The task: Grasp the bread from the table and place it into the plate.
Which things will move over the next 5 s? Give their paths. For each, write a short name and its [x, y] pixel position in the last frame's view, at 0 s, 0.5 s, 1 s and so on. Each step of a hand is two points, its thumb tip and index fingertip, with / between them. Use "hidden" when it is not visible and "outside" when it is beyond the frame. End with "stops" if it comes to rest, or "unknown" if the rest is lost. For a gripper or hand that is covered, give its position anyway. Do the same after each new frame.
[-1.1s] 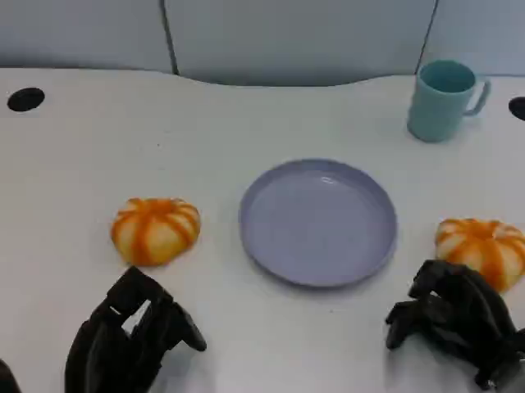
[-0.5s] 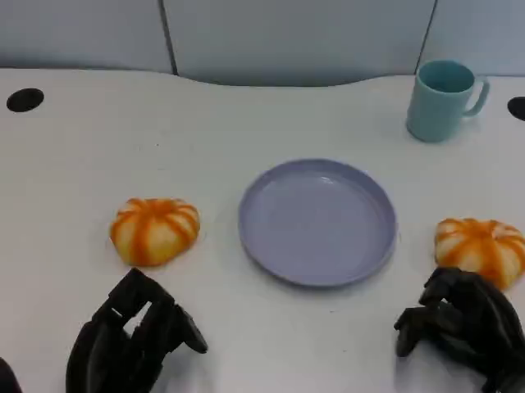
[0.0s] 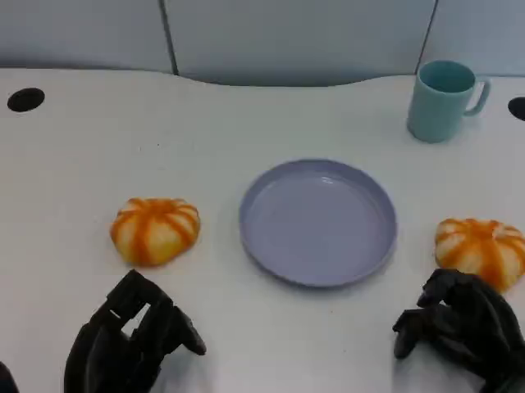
orange striped bread roll: [155, 231] [155, 231] [155, 231] [155, 231] [155, 231] [158, 228] [169, 211] [182, 191] [195, 170] [266, 172] [317, 188]
left black robot hand: [203, 352]/[170, 304] [173, 303]/[184, 271] [161, 293]/[185, 201] [143, 272]/[179, 178] [133, 258]/[173, 193] [141, 252]/[171, 197] [157, 238]/[179, 184] [175, 222]/[190, 167] [192, 206]/[200, 151] [258, 208]/[277, 153] [305, 215]/[334, 160]
right black robot hand: [399, 355]/[421, 305] [392, 357]/[410, 307] [385, 358]/[403, 308] [381, 359]/[399, 309] [379, 360]/[397, 309] [378, 362]/[396, 311] [377, 364]/[396, 313] [376, 366]/[395, 314] stops

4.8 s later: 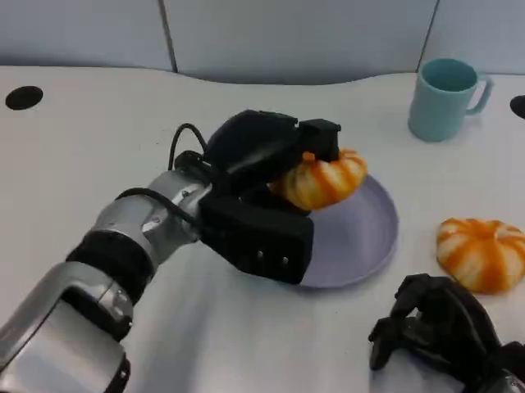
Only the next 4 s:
orange striped bread roll: [317, 176] [316, 207] [314, 238] [313, 244] stops
left black robot hand: [305, 211]/[332, 157] [304, 221]/[337, 164] [302, 231]/[341, 171] [299, 231]/[323, 148] [226, 246]/[242, 163] [205, 291]/[203, 222] [202, 342]/[179, 288] [199, 352]/[171, 302] [197, 351]/[169, 303]
right black robot hand: [375, 368]/[394, 316] [373, 371]/[392, 319] [371, 374]/[390, 321] [371, 370]/[389, 318] [373, 364]/[391, 313] [378, 364]/[395, 313] [382, 366]/[399, 314] [384, 364]/[401, 313] [385, 362]/[402, 311]

